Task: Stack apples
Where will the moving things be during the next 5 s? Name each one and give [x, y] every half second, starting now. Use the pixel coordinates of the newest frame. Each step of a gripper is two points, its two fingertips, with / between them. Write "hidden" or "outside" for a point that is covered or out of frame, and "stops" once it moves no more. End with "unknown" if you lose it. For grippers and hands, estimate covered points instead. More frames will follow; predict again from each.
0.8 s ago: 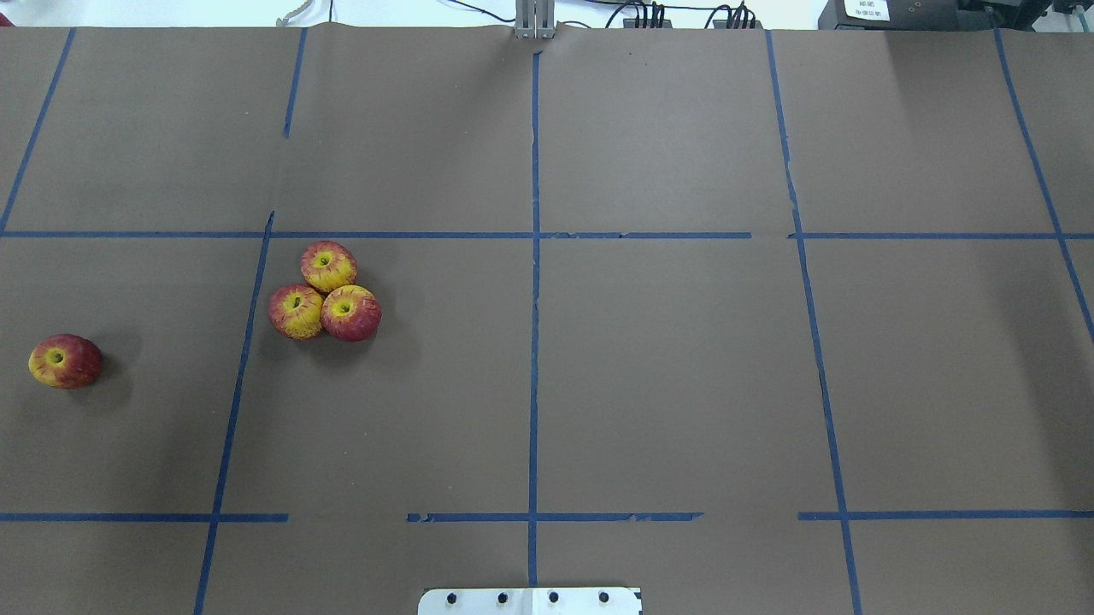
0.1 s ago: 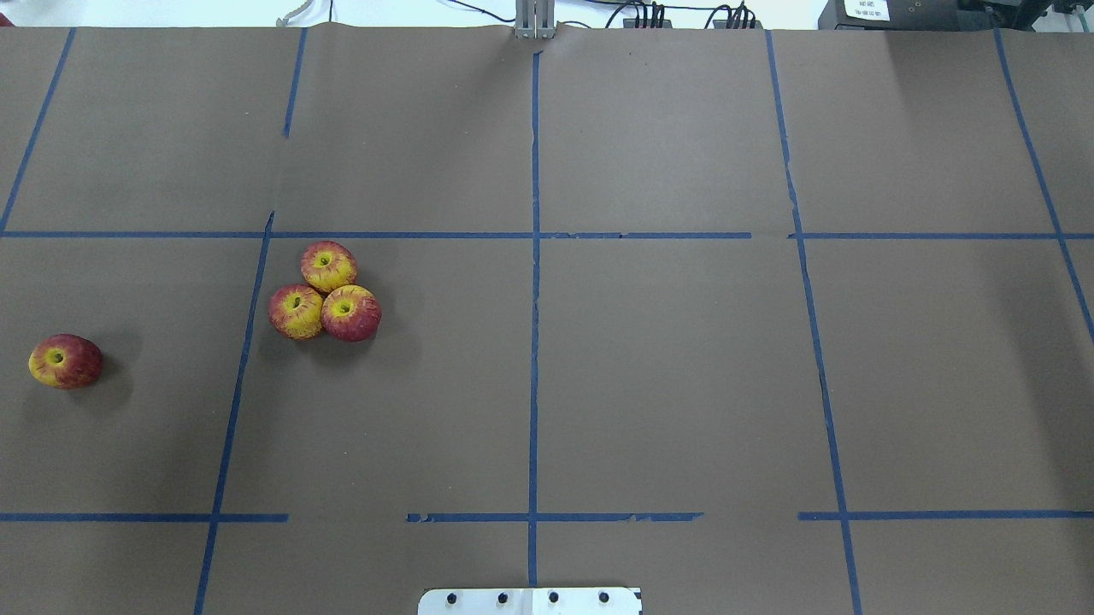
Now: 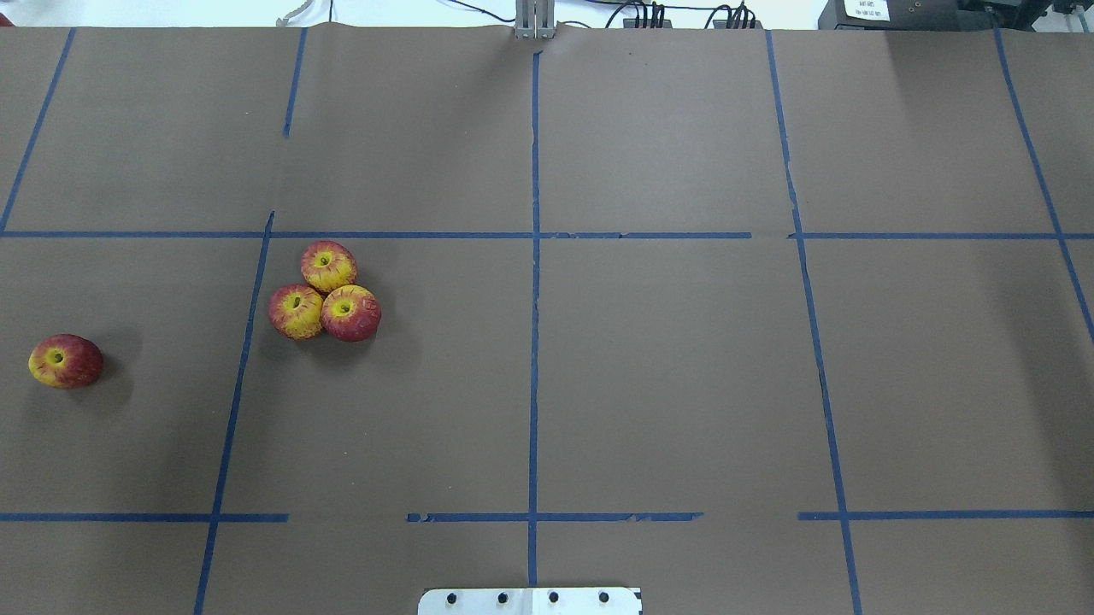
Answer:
red and yellow apple: [65, 360] [65, 360] [65, 360] [65, 360] [65, 360] [65, 360] [65, 360] [93, 347] [171, 310] [261, 267] [300, 261]
robot's left gripper: outside outside outside/[60, 284] outside/[64, 318] [23, 337]/[89, 342] [35, 355]/[101, 357] [32, 366]/[96, 368] [66, 353]/[115, 355] [149, 321]/[194, 320] [243, 271]/[291, 266] [275, 266]/[323, 262]

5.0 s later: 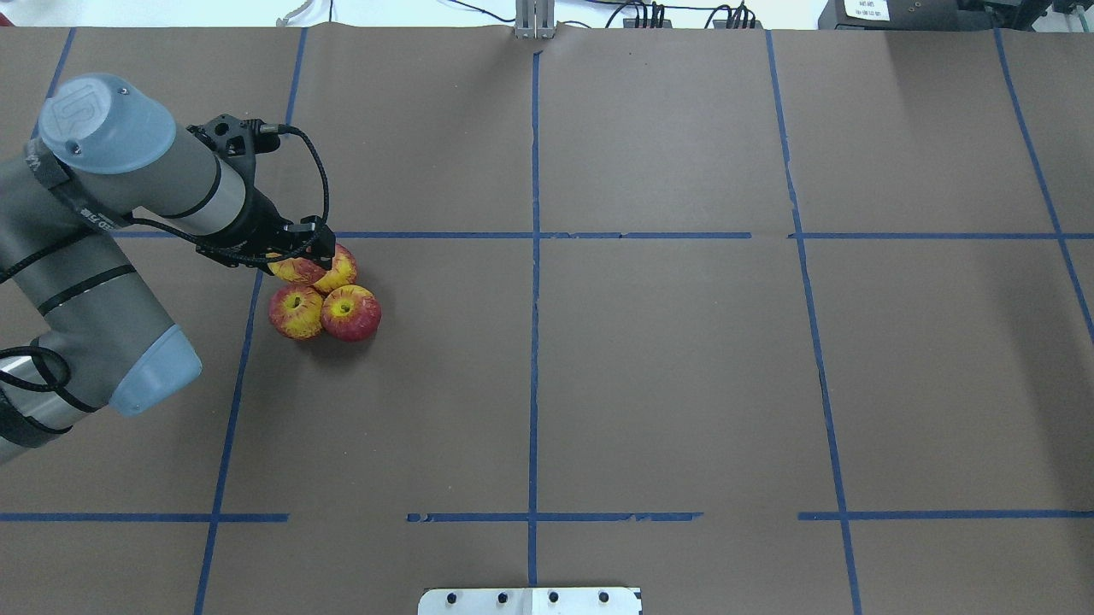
red and yellow apple: [301, 261] [309, 275] [310, 280] stops
robot's left gripper: [275, 266]/[323, 263] [284, 282]/[332, 279] [287, 290]/[335, 287] [281, 289]/[340, 286] [272, 280]/[337, 277] [150, 214]/[223, 218] outside/[24, 216] outside outside stops

